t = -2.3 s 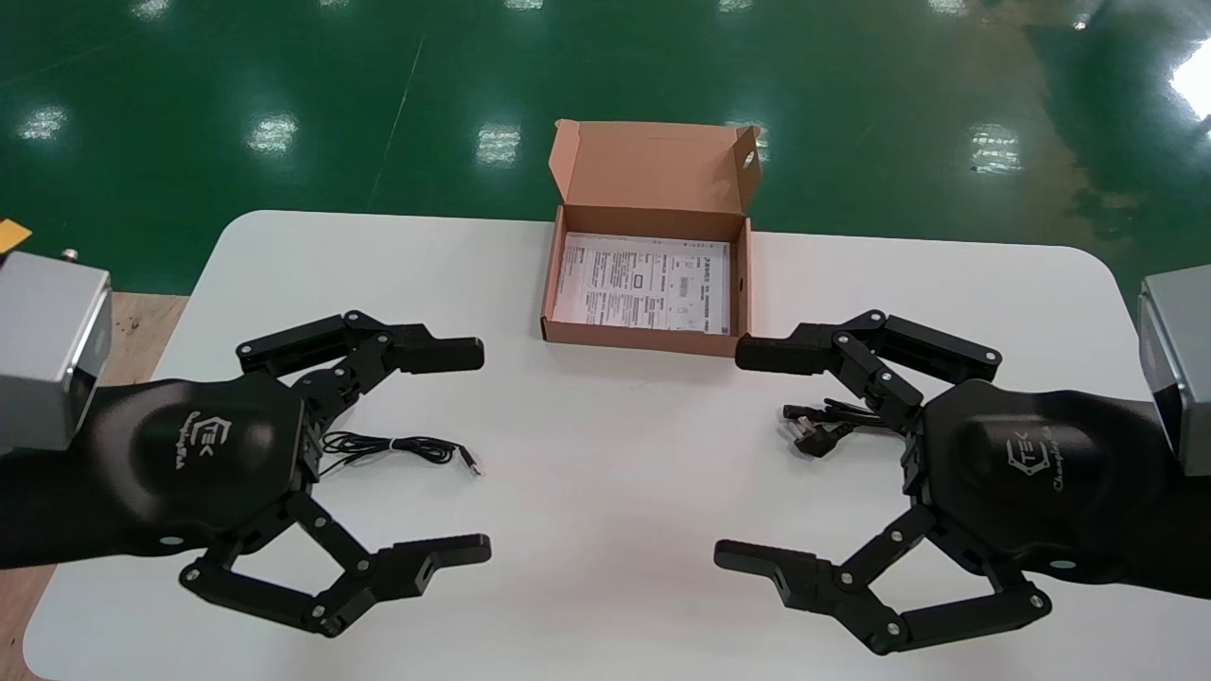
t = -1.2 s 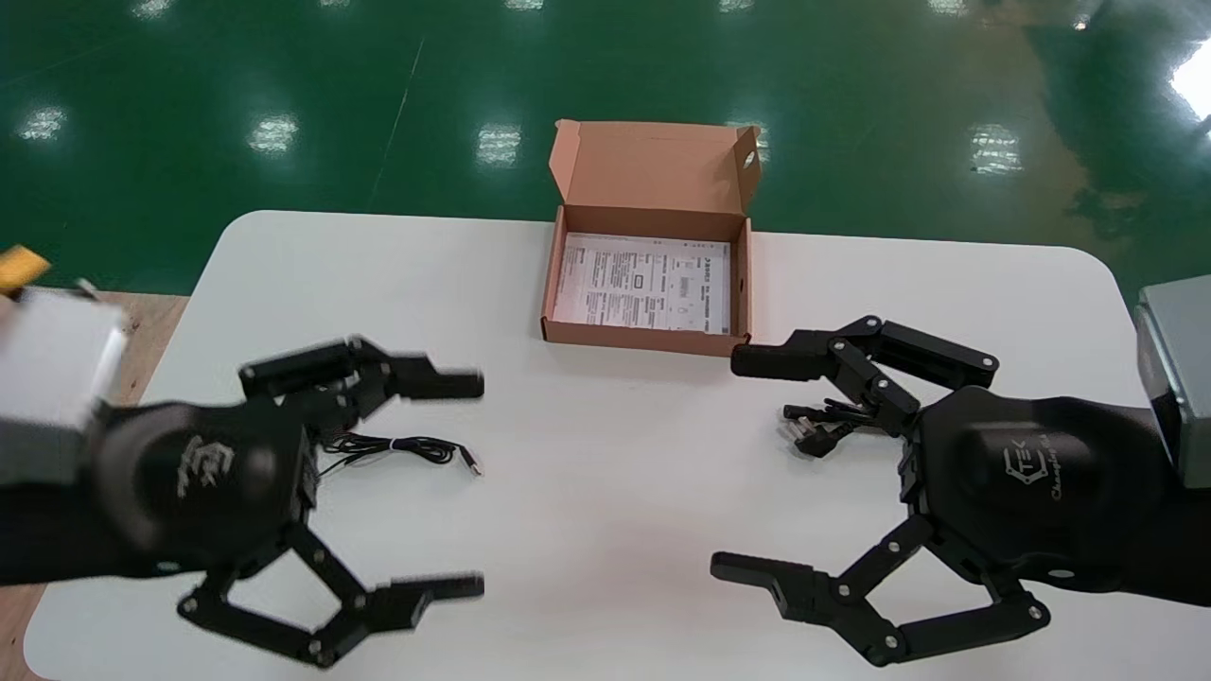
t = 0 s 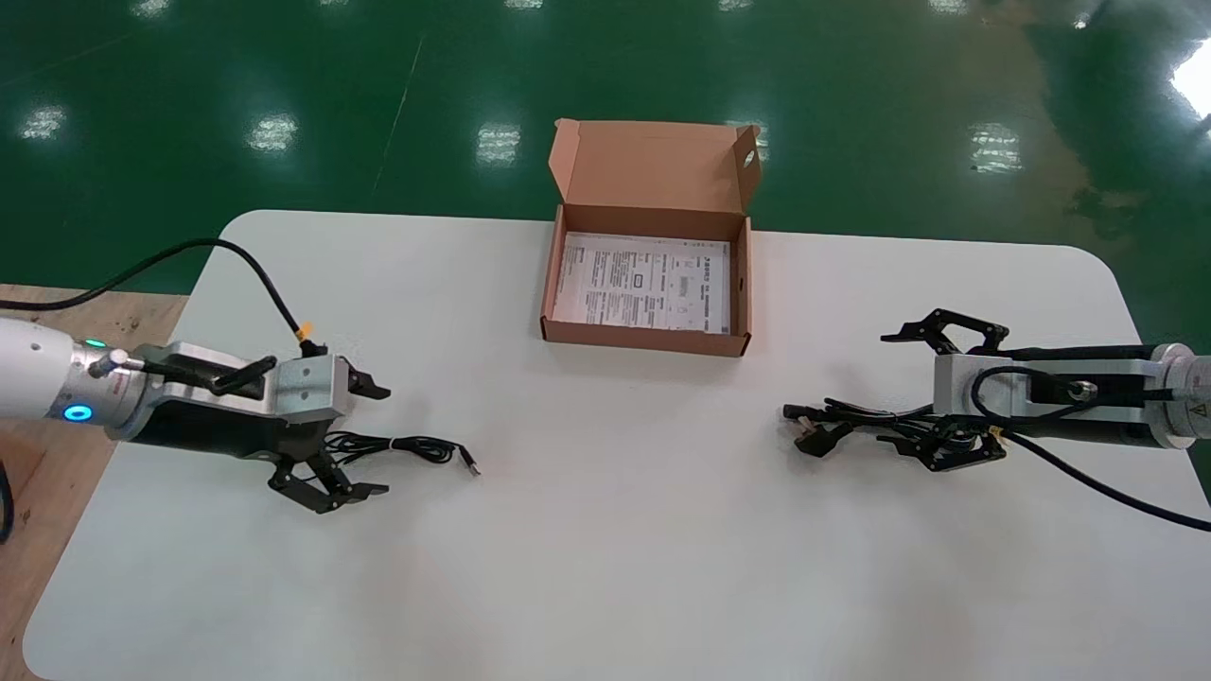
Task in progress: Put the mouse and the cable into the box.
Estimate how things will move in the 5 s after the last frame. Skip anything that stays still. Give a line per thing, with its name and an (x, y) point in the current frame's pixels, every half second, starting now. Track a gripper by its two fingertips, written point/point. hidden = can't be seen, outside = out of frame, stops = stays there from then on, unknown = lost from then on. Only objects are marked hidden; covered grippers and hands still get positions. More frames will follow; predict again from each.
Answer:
black wired mouse: (325, 435) (325, 435) (325, 435) (325, 435) (324, 391) (321, 282) (341, 136) (448, 42) (428, 61) (533, 108) (630, 163)
bundled black power cable: (870, 424) (870, 424) (870, 424) (868, 418) (853, 367) (823, 264) (751, 157) (641, 197) (643, 282) (652, 284) (658, 286)
robot's left gripper: (381, 484)/(388, 409) (372, 484)/(379, 412) (369, 484)/(377, 413) (376, 477)/(382, 420) (382, 462)/(385, 435) (365, 385)/(366, 377) (353, 74)/(352, 64) outside outside outside (650, 104)/(652, 95)
robot's right gripper: (889, 418)/(892, 341) (890, 416)/(893, 343) (895, 421)/(899, 350) (890, 412)/(893, 356) (885, 396)/(886, 370) (877, 346)/(878, 336) (765, 179)/(766, 171) (669, 201)/(669, 194) (657, 257)/(657, 250) (672, 243)/(673, 229) (850, 125)/(865, 83)

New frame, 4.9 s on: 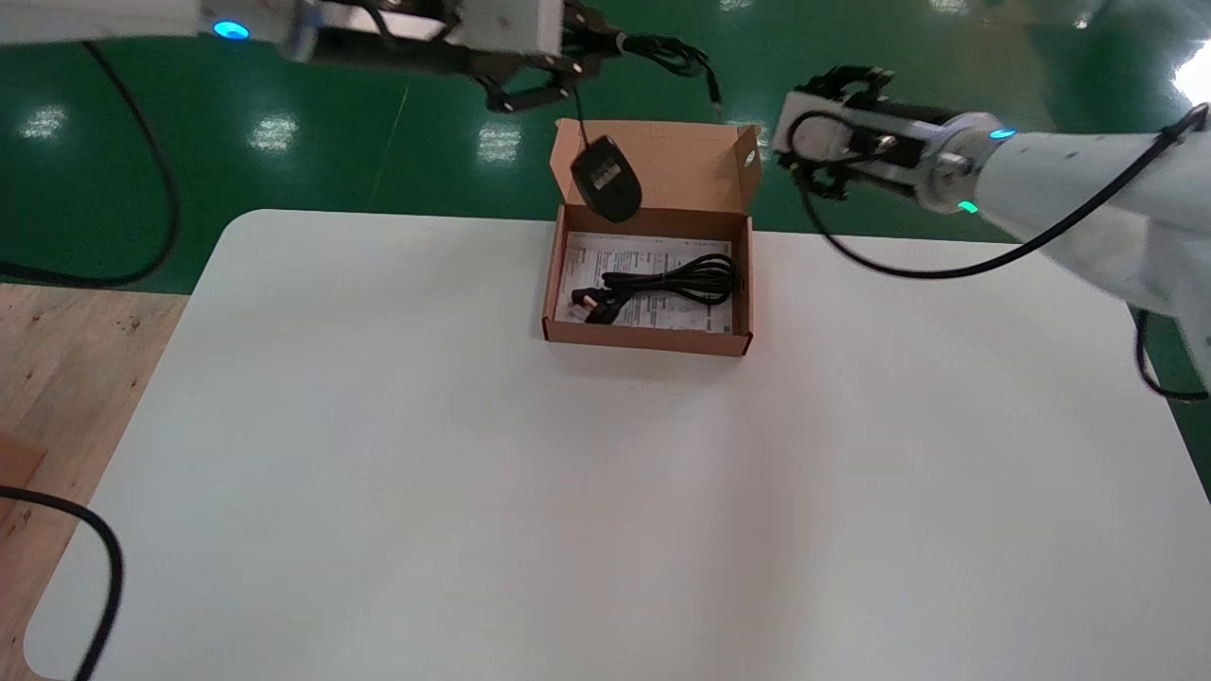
black wired mouse: (617, 146) (681, 235) (632, 244) (625, 258) (617, 263) stops
robot's left gripper: (616, 78)/(618, 68) (695, 168)/(697, 160) (631, 243)/(629, 237) (622, 297)/(619, 291) (623, 306)/(619, 294) (640, 329)/(624, 296) (637, 348)/(606, 289) (591, 372)/(559, 289) (512, 464)/(496, 338) (458, 573)/(459, 404) (463, 560)/(462, 396)
robot's right gripper: (806, 142)/(816, 108) (956, 137)/(986, 66) (972, 184)/(1005, 100) (961, 205)/(991, 122) (952, 212)/(983, 130) (909, 211)/(947, 130) (841, 222)/(888, 140) (791, 265)/(837, 176) (755, 394)/(784, 276) (746, 563)/(753, 397) (746, 539)/(756, 381)

